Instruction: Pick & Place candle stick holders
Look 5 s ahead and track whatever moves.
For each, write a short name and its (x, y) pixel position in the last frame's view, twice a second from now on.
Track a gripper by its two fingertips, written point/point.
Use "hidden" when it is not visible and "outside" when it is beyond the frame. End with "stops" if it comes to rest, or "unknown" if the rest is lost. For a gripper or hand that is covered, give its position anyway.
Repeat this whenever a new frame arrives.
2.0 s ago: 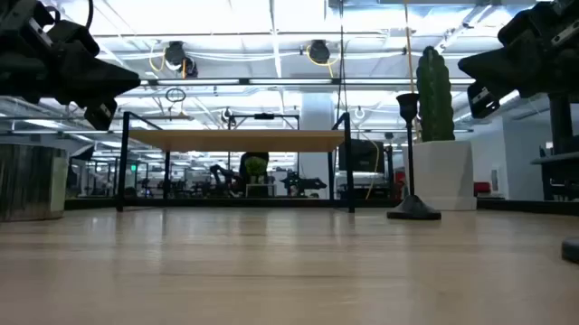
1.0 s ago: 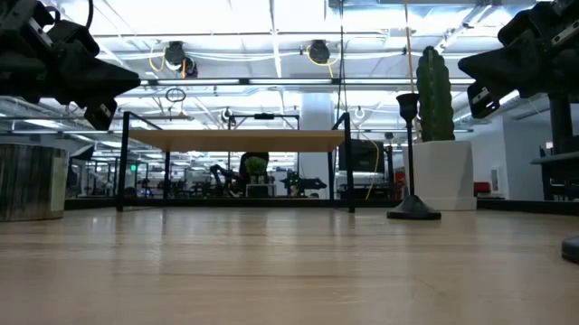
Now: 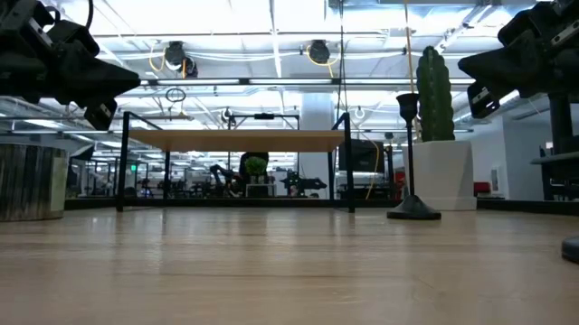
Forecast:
robot's left gripper: (139, 81)/(136, 77) (139, 81)/(136, 77) (141, 79)/(138, 75) (140, 44)/(137, 39) stops
robot's right gripper: (460, 85)/(460, 85) (460, 85)/(460, 85) (456, 72)/(456, 72) (441, 68)/(441, 68) (438, 34)/(432, 49) (433, 48)/(424, 65) (439, 81)/(431, 99) (428, 96)/(422, 114) (407, 102)/(404, 117) (404, 105)/(404, 119) (400, 99)/(399, 112)

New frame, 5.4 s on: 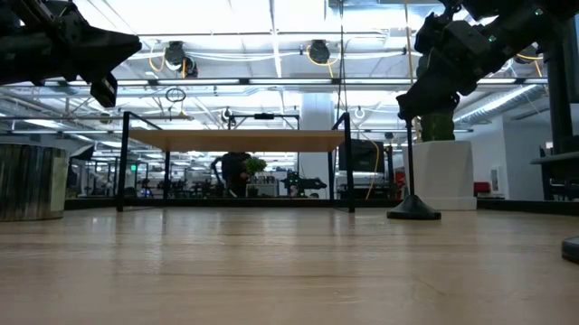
black candlestick holder: (412, 157) (412, 157) (394, 141) (345, 40) (322, 20) (309, 43) (311, 67) (312, 91) (314, 95) (315, 98) (316, 99)
robot's right gripper: (401, 102)/(401, 114) (400, 102)/(400, 111) (386, 79)/(386, 88) outside outside (319, 13)/(323, 20) (311, 50)/(316, 56) (315, 59)/(320, 64) (315, 63)/(320, 68) (316, 68)/(321, 73) (316, 69)/(321, 74)

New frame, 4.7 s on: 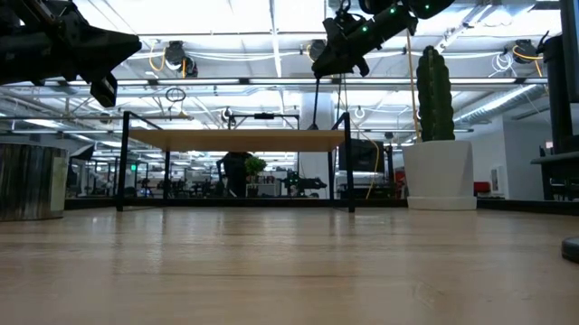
robot's right gripper: (316, 69)/(321, 74) (316, 69)/(321, 75) (315, 69)/(321, 75) (308, 66)/(314, 73) (309, 71)/(315, 77) (308, 70)/(314, 76) (308, 70)/(314, 76) (307, 69)/(316, 77) (306, 67)/(317, 76) (303, 43)/(313, 53) outside/(331, 2)

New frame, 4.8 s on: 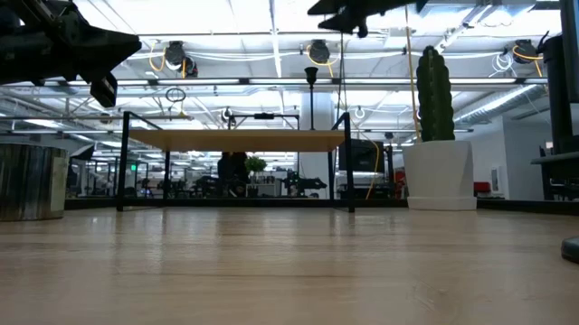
robot's right gripper: (313, 12)/(322, 25) outside outside outside outside/(374, 5) outside outside outside outside outside outside

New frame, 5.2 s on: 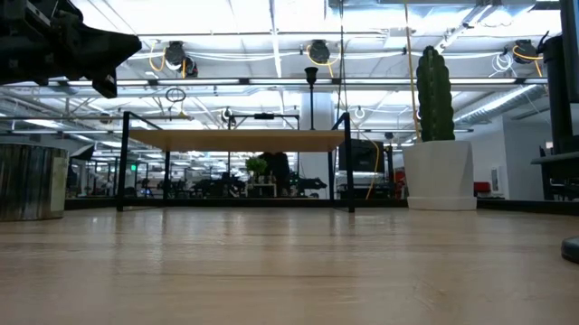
robot's right gripper: outside outside outside outside outside/(560, 1) outside/(541, 7) outside outside outside outside outside

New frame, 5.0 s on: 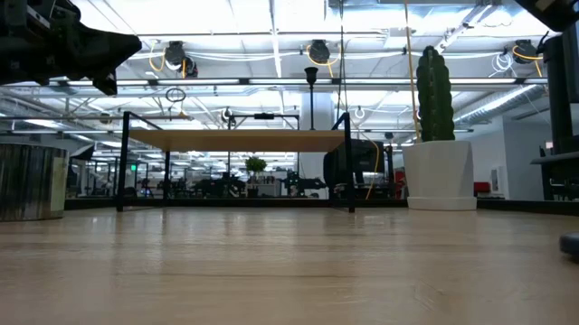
black candlestick holder: (570, 245) (536, 97) (379, 51) (315, 39) (309, 47) (314, 61) (316, 76) (315, 89) stops
robot's left gripper: (140, 43)/(137, 40) (140, 43)/(137, 40) (140, 43)/(137, 40) (141, 58)/(138, 55) (141, 63)/(139, 60) stops
robot's right gripper: outside outside outside outside outside (328, 7)/(333, 17) (316, 41)/(321, 49) (314, 53)/(319, 61) (316, 58)/(322, 65) stops

